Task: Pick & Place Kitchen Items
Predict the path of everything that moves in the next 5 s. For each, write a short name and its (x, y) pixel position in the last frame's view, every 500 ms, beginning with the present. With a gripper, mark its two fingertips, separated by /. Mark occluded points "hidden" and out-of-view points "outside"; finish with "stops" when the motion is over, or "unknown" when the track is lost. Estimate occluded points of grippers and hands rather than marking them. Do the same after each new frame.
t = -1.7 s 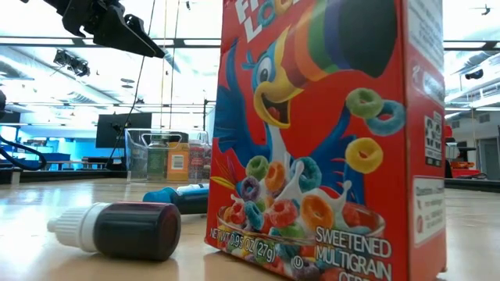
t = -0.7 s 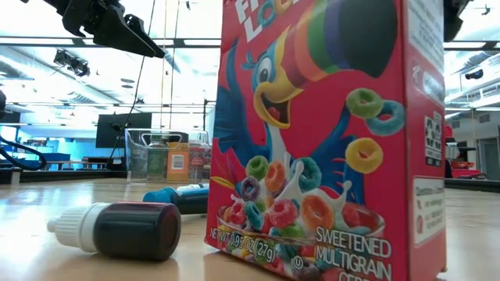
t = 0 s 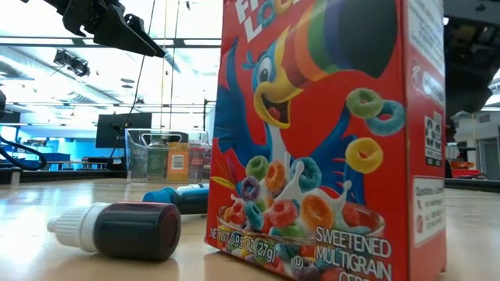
robot's left gripper: (164, 55)/(155, 54) (164, 54)/(156, 52) (165, 52)/(156, 51) (165, 52)/(156, 51) (175, 13)/outside (177, 8)/outside (179, 3)/outside outside (176, 11)/(179, 6) (175, 15)/(178, 11) (175, 16)/(178, 11)
robot's right gripper: (396, 136)/(392, 156) (389, 187)/(388, 193) (393, 190)/(391, 195) (394, 192)/(389, 195) (388, 193)/(387, 193) (370, 176)/(369, 176) (353, 117)/(353, 118) (314, 34)/(316, 37) (247, 71)/(249, 72) (240, 123)/(242, 124) (252, 139)/(254, 139)

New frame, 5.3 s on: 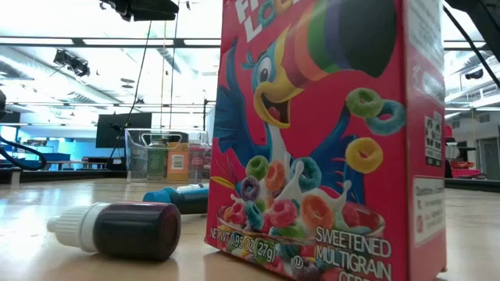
robot's left gripper: (174, 17)/(178, 10) (175, 16)/(178, 11) (175, 14)/(177, 13) (175, 14)/(177, 13) (175, 14)/(177, 13) (175, 13)/(177, 13) (175, 13)/(177, 13) (175, 13)/(177, 13) (175, 13)/(177, 13) (176, 11)/(178, 10) (130, 15)/outside
robot's right gripper: (253, 139)/(258, 140) (238, 129)/(243, 130) (230, 125)/(237, 125) (224, 118)/(232, 118) (203, 94)/(211, 92) (190, 50)/(199, 52) outside/(186, 5) outside outside/(191, 6) outside/(191, 13) (216, 7)/(222, 24)

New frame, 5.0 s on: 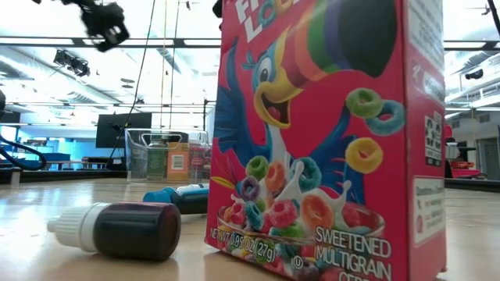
robot's left gripper: (130, 15)/outside (108, 18)/outside (32, 96)/(17, 63) outside outside outside outside outside outside (115, 156)/(114, 160) (211, 142)/(212, 147)
robot's right gripper: (216, 7)/(222, 24) (226, 28)/(231, 34) (229, 49)/(234, 47) (212, 51)/(214, 50) (202, 46)/(203, 45) (197, 37)/(196, 36) (197, 38)/(196, 36) (197, 38)/(196, 36) (197, 36)/(197, 38) (241, 20)/(239, 20) (292, 59)/(294, 56)

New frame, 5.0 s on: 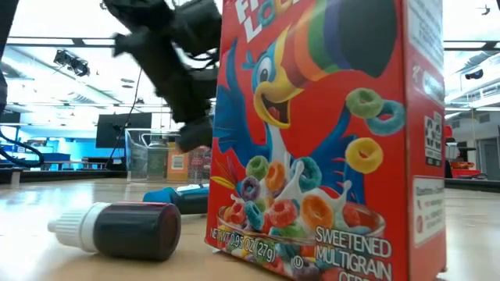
robot's left gripper: (211, 142)/(212, 147) (244, 145)/(245, 148) (242, 146)/(244, 149) (241, 147)/(244, 151) (246, 122)/(250, 128) (196, 65)/(198, 60) (180, 27)/(169, 5) (180, 72)/(170, 54) (197, 108)/(186, 94) (210, 151)/(196, 144) (205, 181)/(198, 180)
robot's right gripper: (292, 59)/(294, 56) (303, 66)/(304, 64) (298, 59)/(300, 60) (292, 54)/(293, 56) (284, 48)/(285, 49) (278, 43)/(279, 44) (266, 31)/(268, 34) (275, 26)/(275, 35) outside outside/(302, 7) outside

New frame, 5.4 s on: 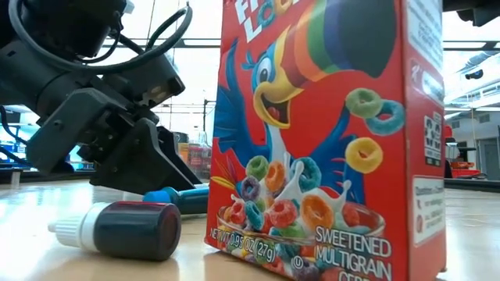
robot's left gripper: (205, 199)/(201, 206) (214, 197)/(213, 199) (220, 183)/(221, 185) (230, 136)/(232, 138) (240, 131)/(242, 133) (245, 124)/(248, 123) (235, 137)/(238, 136) (232, 137)/(238, 138) (236, 80)/(241, 76) (210, 51)/(206, 36) (187, 49)/(181, 18)
robot's right gripper: outside outside outside outside outside outside (294, 4)/(292, 6) (294, 5)/(292, 7) outside/(291, 1) outside/(291, 3) outside

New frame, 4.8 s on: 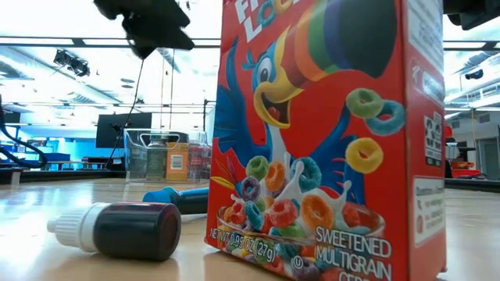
dark bottle with blue cap: (184, 201) (184, 201) (184, 201) (184, 199) (223, 186) hidden hidden hidden hidden hidden hidden
robot's left gripper: (194, 39)/(189, 17) (180, 95)/(173, 70) (200, 203)/(203, 208) (188, 212)/(188, 218) (221, 194)/(224, 198) (229, 139)/(232, 142) (248, 140)/(251, 141) (249, 143)/(253, 145) (249, 119)/(252, 119) (225, 58)/(221, 48) (135, 12)/outside
robot's right gripper: outside/(291, 4) outside outside outside outside outside outside outside outside outside outside

